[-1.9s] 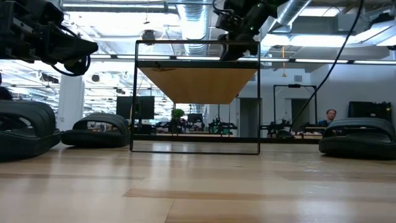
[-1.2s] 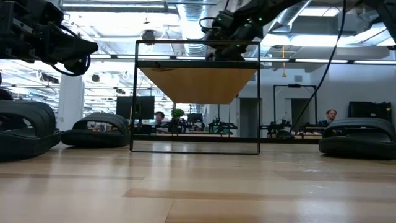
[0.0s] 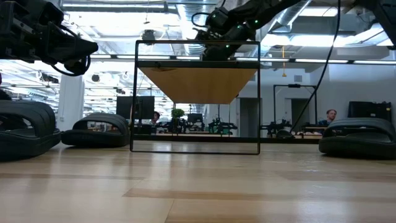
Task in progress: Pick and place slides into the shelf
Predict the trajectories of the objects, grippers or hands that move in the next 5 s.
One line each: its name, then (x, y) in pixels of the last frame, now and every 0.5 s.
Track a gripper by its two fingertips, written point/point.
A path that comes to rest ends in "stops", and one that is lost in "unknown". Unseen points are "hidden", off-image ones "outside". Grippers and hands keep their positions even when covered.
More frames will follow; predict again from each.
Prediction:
robot's right gripper: (191, 80)/(191, 80) (186, 85)/(186, 85) (186, 82)/(186, 82) (186, 85)/(186, 85) (178, 69)/(178, 69) (205, 14)/(205, 14) (229, 21)/(229, 21) (261, 41)/(261, 41) (299, 98)/(299, 98) (317, 108)/(317, 108) (338, 111)/(337, 112)

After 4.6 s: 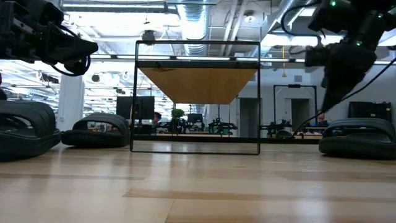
black slide sandal: (359, 140) (359, 140) (359, 140) (359, 141) (333, 141) (317, 139) (311, 139) (311, 140) (311, 141) (308, 139) (308, 138)
robot's right gripper: (324, 111)/(324, 111) (339, 110)/(338, 111) (349, 109)/(344, 113) (359, 125)/(353, 128) (338, 129)/(338, 129) (309, 123)/(309, 123) (313, 121)/(313, 122) (312, 120)/(312, 124) (313, 135)/(314, 139) (309, 125)/(309, 127) (308, 120)/(308, 120)

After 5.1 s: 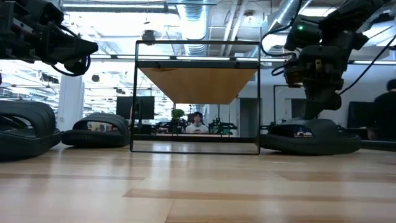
black slide sandal: (309, 138) (310, 119) (307, 97) (301, 71) (278, 50) (245, 43) (210, 48) (201, 59) hidden hidden hidden
robot's right gripper: (308, 118)/(308, 118) (313, 99)/(313, 99) (310, 80)/(310, 80) (304, 50)/(304, 50) (285, 33)/(285, 33) (249, 22)/(249, 22) (221, 34)/(221, 34) (207, 43)/(207, 43) (203, 61)/(203, 61) stops

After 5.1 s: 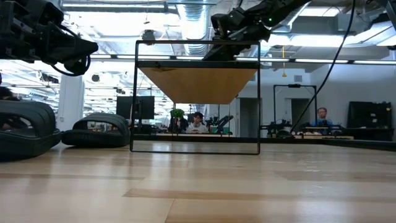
robot's right gripper: (203, 60)/(203, 60) (203, 61)/(203, 61) (204, 60)/(205, 64) (199, 55)/(200, 58) (208, 55)/(208, 55) (217, 71)/(217, 71) (213, 70)/(213, 70) (203, 62)/(203, 62) (205, 66)/(205, 66) (209, 80)/(209, 80) (203, 78)/(203, 78)

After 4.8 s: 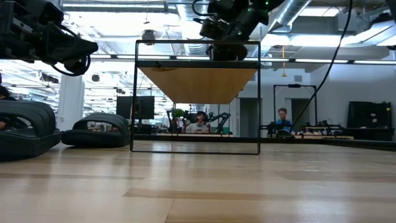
wooden shelf with black metal frame: (197, 94) (190, 95) (185, 95) stops
robot's right gripper: (205, 78)/(205, 78) (198, 85)/(198, 85) (190, 89)/(190, 89) (191, 88)/(191, 88) (191, 87)/(191, 87) (189, 85)/(189, 85) outside outside (249, 7)/(249, 7) (261, 38)/(261, 38) (269, 66)/(269, 66)

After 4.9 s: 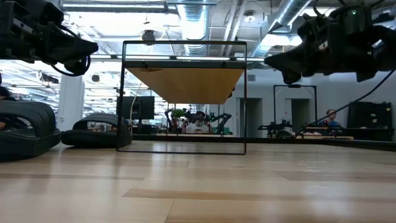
robot's left gripper: (98, 49)/(98, 49) (98, 49)/(98, 49) (98, 49)/(98, 49) (98, 49)/(98, 49) (98, 49)/(98, 49) (98, 49)/(98, 49) (98, 49)/(98, 49) (98, 49)/(98, 49) (98, 49)/(98, 49) (104, 51)/(104, 51) (104, 41)/(104, 41)
robot's right gripper: (267, 61)/(267, 61) (280, 71)/(280, 71) (279, 88)/(279, 88) outside outside (357, 24)/(357, 24) (359, 59)/(359, 59) (359, 67)/(359, 67) stops

